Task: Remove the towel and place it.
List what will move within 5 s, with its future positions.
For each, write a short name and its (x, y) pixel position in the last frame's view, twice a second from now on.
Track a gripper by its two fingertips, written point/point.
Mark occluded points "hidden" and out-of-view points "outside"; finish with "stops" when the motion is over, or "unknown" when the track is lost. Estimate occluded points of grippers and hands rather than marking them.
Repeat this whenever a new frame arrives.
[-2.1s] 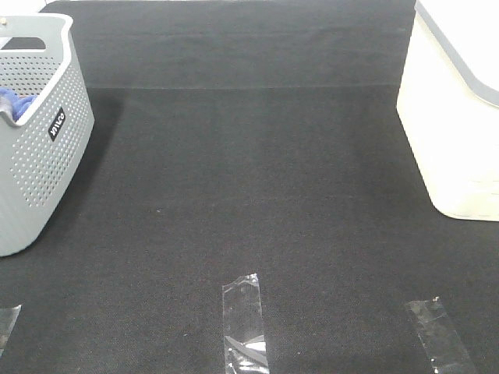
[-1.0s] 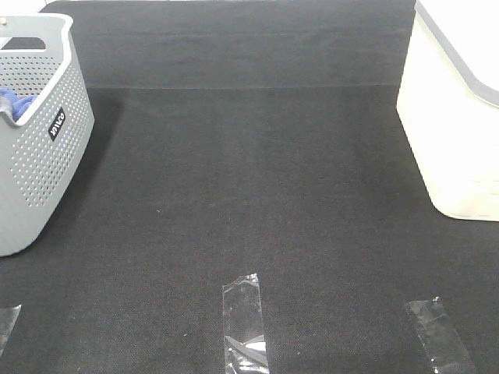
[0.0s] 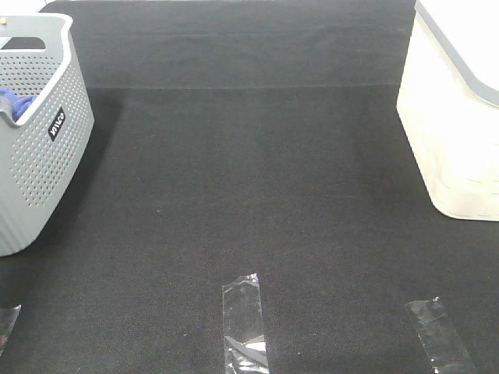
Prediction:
grey towel: (5, 107) (5, 107) (5, 107) (5, 107) (5, 107) (5, 107) (5, 105) (4, 92) (14, 65) (42, 48) (107, 72)

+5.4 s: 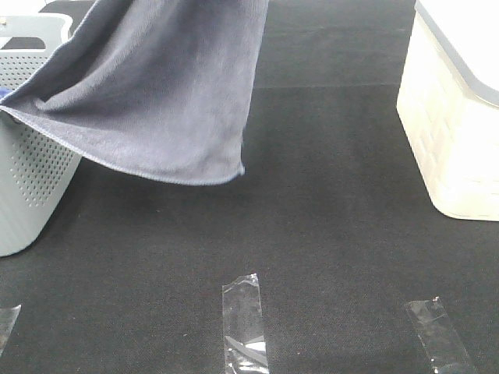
grey towel: (159, 92) (160, 91) (162, 90) (163, 90) (163, 89) (162, 89) (162, 90) (165, 104) (165, 104) (203, 99) (263, 73)
right gripper: outside outside outside (303, 151)/(318, 127) (276, 157)/(290, 137) (232, 166)/(248, 144) (220, 161)/(226, 156) (222, 170)/(224, 167) (235, 168)/(236, 164) (340, 135)/(339, 131) (430, 67)/(428, 62)

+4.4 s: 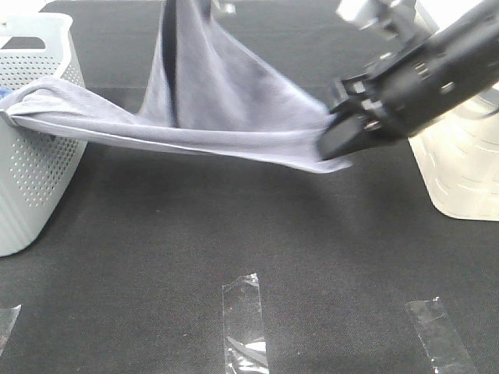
grey towel: (189, 105) (257, 74) (271, 80) (281, 89) (271, 110) (263, 87) (253, 68) (250, 71) (255, 96) (254, 149) (254, 212)
left gripper: outside outside outside outside (157, 23)/(161, 24) outside outside outside (133, 51)/(138, 51) (113, 142)/(118, 142) (87, 269)/(93, 269)
right gripper: (320, 151)/(318, 146) (423, 72)/(421, 68) outside outside (380, 56)/(377, 54) outside outside outside (382, 65)/(378, 64) (396, 147)/(392, 146) (436, 268)/(430, 265)

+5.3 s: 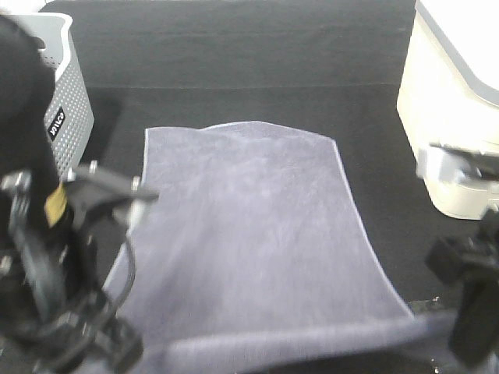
grey towel: (251, 259) (254, 270) stops
left gripper: outside outside outside outside outside (84, 265)/(148, 284) (122, 156)/(185, 165) (129, 143)/(186, 148) (145, 137)/(196, 142) (147, 143)/(196, 150) (147, 144)/(196, 150)
right gripper: (470, 364)/(462, 361) outside outside outside (491, 357)/(457, 351) (460, 246)/(416, 249) (410, 142)/(359, 145) (356, 117)/(319, 119) (330, 134)/(301, 139) (329, 147)/(302, 154) (325, 154)/(308, 159)

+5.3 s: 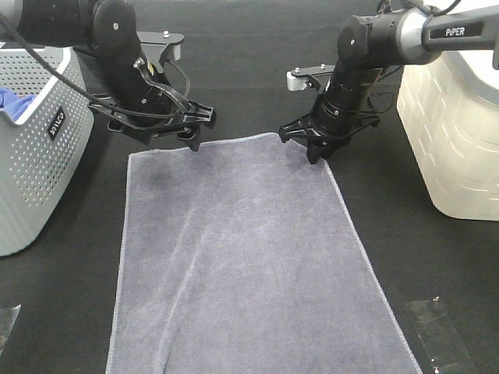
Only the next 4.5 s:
grey towel: (253, 271) (254, 270) (264, 266) (264, 265) (264, 265) (264, 263) (267, 254) (270, 238) (271, 241) (271, 242)
left gripper: (147, 144)/(196, 150) (135, 145)/(186, 150) (109, 155)/(161, 154) (125, 158)/(160, 158) (141, 161)/(158, 162) (153, 155)/(158, 155) (156, 125)/(161, 126) (157, 91)/(161, 91) (165, 95)/(170, 95) (175, 101)/(179, 101)
right gripper: (322, 158)/(312, 163) (323, 161)/(319, 163) (346, 146)/(342, 147) (346, 145)/(341, 146) (345, 144)/(340, 146) (343, 136)/(339, 138) (339, 114)/(335, 114) (339, 87)/(335, 87) (332, 98)/(328, 98) (334, 108)/(331, 108)

